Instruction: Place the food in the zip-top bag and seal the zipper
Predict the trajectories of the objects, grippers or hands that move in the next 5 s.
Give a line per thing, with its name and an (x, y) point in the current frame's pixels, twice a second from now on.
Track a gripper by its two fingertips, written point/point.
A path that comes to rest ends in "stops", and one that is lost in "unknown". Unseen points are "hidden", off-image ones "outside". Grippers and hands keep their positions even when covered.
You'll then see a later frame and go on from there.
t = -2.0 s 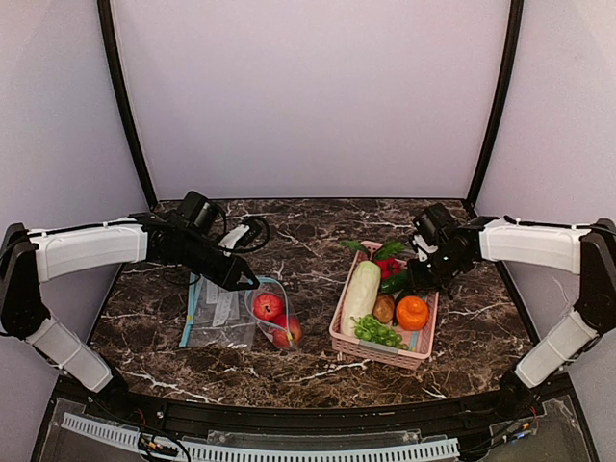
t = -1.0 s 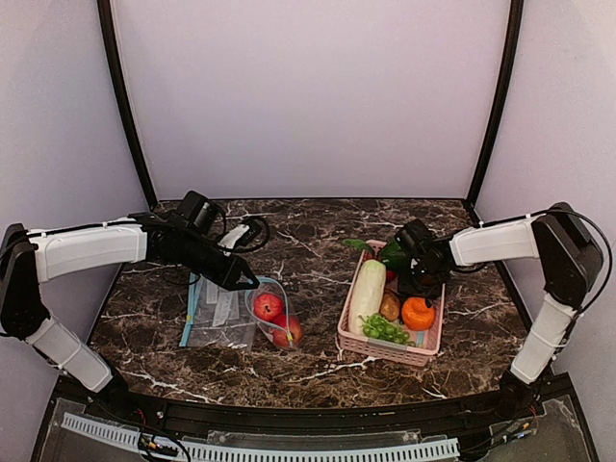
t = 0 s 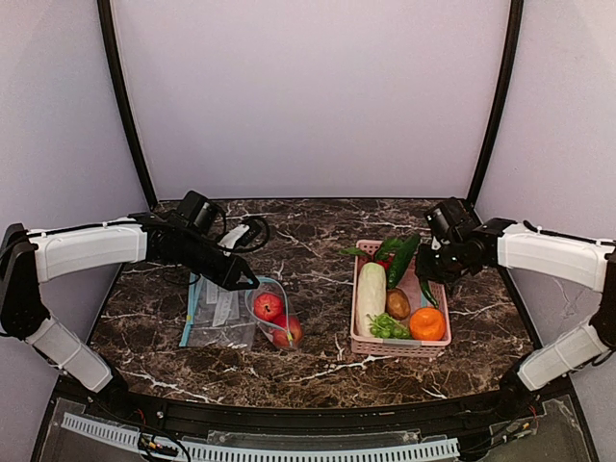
green chili pepper: (425, 279) (425, 258) (362, 267) (292, 278) (269, 277) (273, 287) (274, 300) (277, 313) (285, 324) (291, 329) (294, 329)
clear zip-top bag with yellow slider: (274, 314) (275, 314) (278, 315) (278, 316) (278, 317) (278, 318) (280, 318) (284, 320) (289, 327) (294, 334) (296, 336)
red apple: (268, 306) (268, 306) (271, 304) (271, 305) (270, 306) (271, 306) (272, 306) (276, 308) (282, 317) (288, 324) (291, 327)
red-yellow mango: (286, 331) (286, 331) (287, 331) (287, 333) (286, 333) (286, 334) (288, 334) (292, 338) (298, 344) (306, 349) (309, 352)
left gripper: (257, 287)/(259, 283) (258, 287)/(260, 283) (264, 287)/(265, 283) (265, 287)/(267, 283) (264, 287)/(266, 283) (264, 287)/(266, 283) (265, 287)/(267, 283) (265, 287)/(267, 283) (265, 287)/(267, 283) (265, 292)/(267, 289) (265, 303)/(267, 299)
right gripper: (420, 276)/(429, 279) (417, 258)/(423, 254) (355, 276)/(361, 271) (284, 289)/(291, 284) (262, 290)/(272, 285) (265, 297)/(275, 293) (267, 311)/(277, 306) (270, 326)/(279, 321) (278, 334)/(288, 327) (284, 338)/(294, 331) (287, 337)/(297, 330)

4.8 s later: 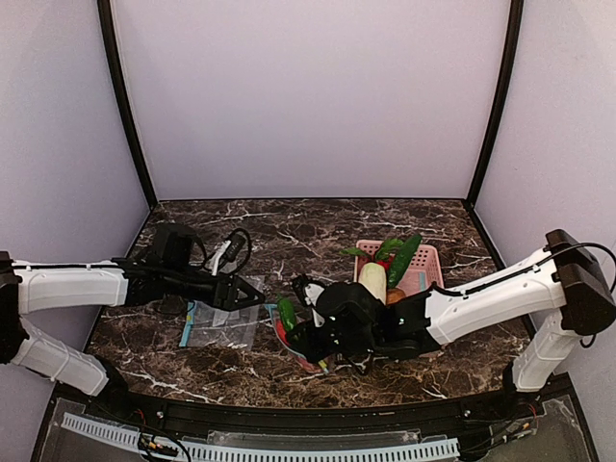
green chili pepper: (294, 329) (295, 330) (295, 330) (294, 331) (297, 335) (294, 339) (291, 341) (289, 344) (288, 345) (283, 347) (288, 346)
clear zip-top bag with yellow slider: (295, 336) (296, 336) (297, 336) (298, 337) (301, 340) (304, 344) stops
red apple: (291, 326) (292, 327) (292, 328) (293, 328) (297, 329) (302, 332) (301, 334) (295, 335) (294, 335) (295, 335) (298, 332)
red-yellow mango: (309, 351) (310, 352) (310, 353) (311, 353) (315, 355) (320, 357) (316, 358) (313, 359) (312, 360) (309, 361) (315, 355)
left gripper: (263, 301)/(265, 297) (270, 305)/(272, 301) (272, 309)/(274, 305) (273, 311)/(275, 307) stops
right gripper: (287, 337)/(296, 330) (288, 338)/(297, 331) (288, 338)/(297, 331) (287, 339)/(297, 333) (290, 343)/(299, 336) (283, 329)/(290, 323) (281, 318)/(286, 314) (279, 316)/(284, 312) (279, 317)/(284, 313) (279, 317)/(284, 314) (276, 324)/(282, 321)

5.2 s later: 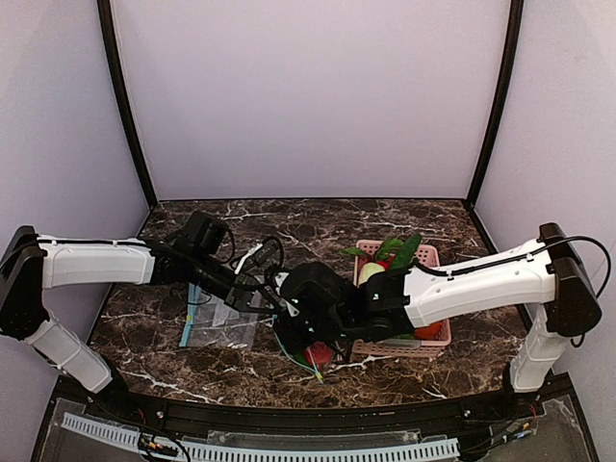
right gripper: (274, 327)/(281, 324) (276, 331)/(283, 324) (289, 318)/(293, 311) (281, 311)/(286, 307) (281, 312)/(286, 308) (279, 319)/(284, 315) (276, 322)/(281, 318) (276, 326)/(281, 322) (276, 331)/(281, 328) (277, 334)/(282, 331) (284, 334)/(289, 330)

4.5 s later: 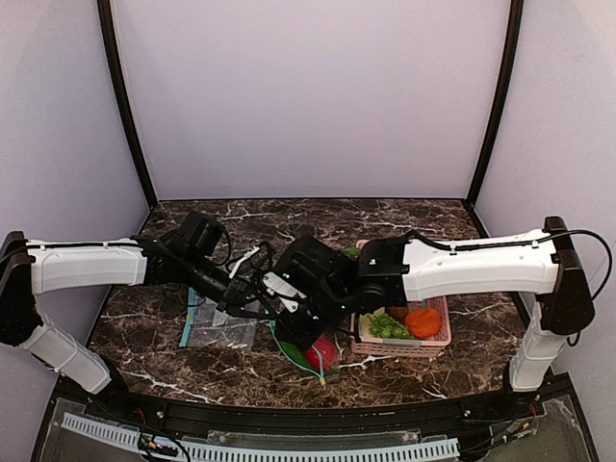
green chili pepper: (293, 349) (294, 342) (295, 335) (296, 328) (296, 329) (297, 328) (296, 325) (292, 329) (291, 327) stops
clear zip-top bag with yellow slider: (305, 346) (305, 339) (304, 332) (304, 325) (304, 325) (303, 324) (301, 321) stops
red apple: (301, 328) (298, 322) (295, 315) (292, 309) (295, 310) (295, 308) (290, 304) stops
red-yellow mango: (321, 352) (319, 345) (318, 338) (317, 331) (317, 332) (315, 331) (313, 326) stops
left gripper: (274, 318)/(276, 314) (275, 313)/(277, 309) (275, 309)/(277, 305) (275, 305)/(277, 301) stops
right gripper: (276, 334)/(282, 331) (283, 334)/(288, 330) (290, 335)/(295, 329) (296, 334)/(300, 327) (289, 325)/(293, 320) (283, 318)/(288, 314) (283, 315)/(288, 311) (278, 316)/(282, 312) (278, 315)/(283, 311) (287, 316)/(291, 312) (295, 317)/(299, 312)

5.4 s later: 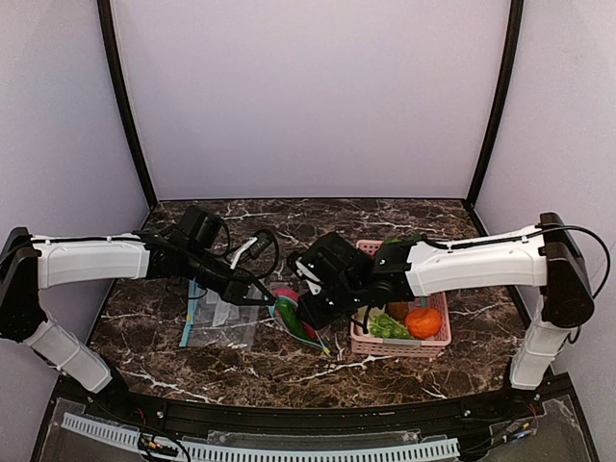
green chili pepper: (293, 321) (293, 321) (282, 320) (274, 325) (272, 327) (262, 328) (259, 329) (260, 331) (261, 333) (263, 333) (266, 332)
clear zip-top bag with yellow slider: (299, 318) (300, 317) (292, 320) (287, 321) (290, 323) (280, 326) (274, 327) (274, 328) stops
red apple: (286, 301) (294, 303) (283, 308) (281, 309) (282, 307) (279, 307) (267, 309) (267, 312) (268, 316) (270, 318) (271, 321)
red-yellow mango: (309, 323) (312, 322) (301, 329) (293, 332) (303, 334) (294, 338) (284, 339) (286, 341) (287, 344) stops
left gripper: (273, 304)/(275, 300) (274, 304)/(276, 300) (263, 287)/(265, 282) (271, 305)/(273, 300) (268, 303)/(269, 298) (265, 311)/(268, 303) (263, 308)/(265, 303) (256, 313)/(258, 308) (249, 317)/(250, 313) (250, 322)/(251, 317) (255, 323)/(256, 318)
right gripper: (297, 316)/(301, 311) (293, 309)/(297, 305) (291, 302)/(294, 298) (282, 304)/(285, 299) (277, 303)/(280, 299) (268, 308)/(271, 304) (271, 308)/(273, 304) (273, 311)/(275, 307) stops

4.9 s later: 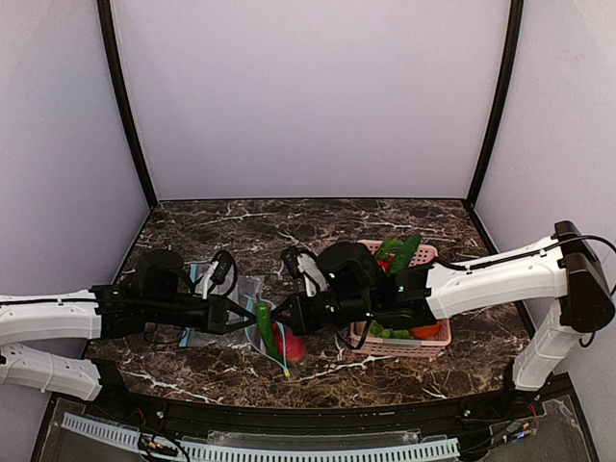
right gripper: (271, 316)/(273, 312) (277, 319)/(279, 314) (256, 312)/(259, 307) (258, 319)/(261, 314) (259, 326)/(264, 322) (260, 331)/(265, 327) (259, 332)/(264, 327) (259, 333)/(263, 328) (259, 330)/(263, 325) (260, 324)/(265, 319) (264, 319)/(270, 311)

